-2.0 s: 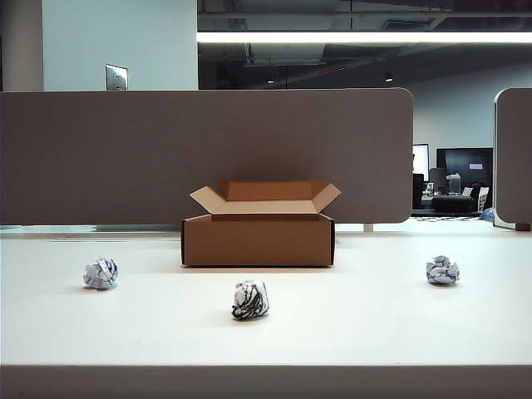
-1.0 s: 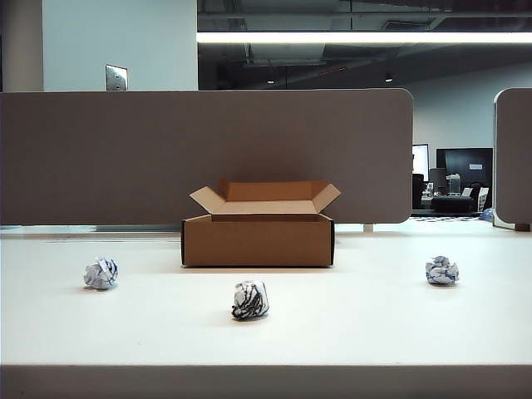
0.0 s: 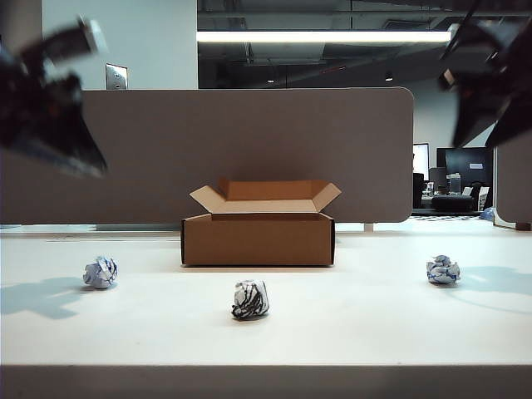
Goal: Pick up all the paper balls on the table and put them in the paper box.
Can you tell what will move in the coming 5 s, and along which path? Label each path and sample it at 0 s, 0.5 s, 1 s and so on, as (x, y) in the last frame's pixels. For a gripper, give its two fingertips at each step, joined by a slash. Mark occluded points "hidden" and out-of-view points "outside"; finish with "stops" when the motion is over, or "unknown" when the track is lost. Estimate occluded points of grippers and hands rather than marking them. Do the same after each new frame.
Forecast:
blue-marked crumpled paper ball: (101, 273) (101, 273) (101, 273) (101, 273) (101, 273) (101, 273) (102, 273) (109, 251) (126, 194) (190, 145) hidden
blue-marked crumpled paper ball: (443, 270) (443, 270) (443, 270) (443, 270) (443, 270) (443, 270) (443, 270) (434, 256) (407, 218) (322, 161) hidden
robot's left gripper: (87, 171)/(104, 170) (80, 254)/(105, 258) (91, 246)/(126, 250) (97, 269)/(132, 272) (91, 281)/(128, 281) (90, 282)/(127, 281) (94, 283)/(122, 282) (99, 284)/(116, 283) (129, 200)/(145, 198) (198, 134)/(212, 131) (212, 149)/(233, 143)
robot's right gripper: (454, 148)/(486, 147) (424, 204)/(486, 207) (425, 229)/(487, 231) (423, 230)/(486, 234) (416, 257)/(481, 261) (415, 275)/(478, 279) (420, 279)/(451, 280) (425, 279)/(445, 280) (390, 224)/(408, 226) (295, 142)/(309, 145) (273, 156)/(303, 163)

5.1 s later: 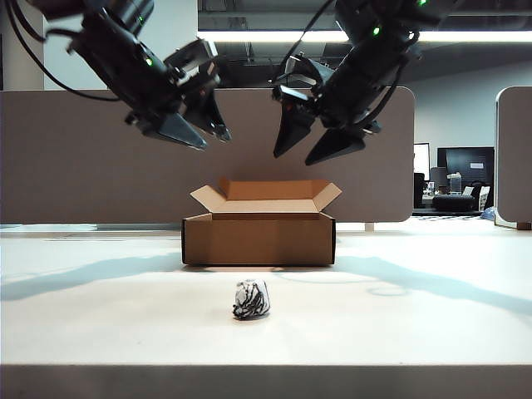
black-striped crumpled paper ball: (250, 300) (250, 300) (250, 300) (250, 300) (249, 272) (250, 229) (278, 226) hidden hidden hidden hidden
robot's left gripper: (208, 148)/(230, 141) (143, 119)/(168, 105) outside outside outside outside outside outside outside outside outside
robot's right gripper: (275, 156)/(304, 164) (270, 178)/(305, 192) (231, 207)/(274, 205) (229, 287)/(273, 269) (240, 309)/(259, 301) (245, 218)/(257, 214) (262, 149)/(285, 147) (270, 139)/(302, 137) outside outside outside

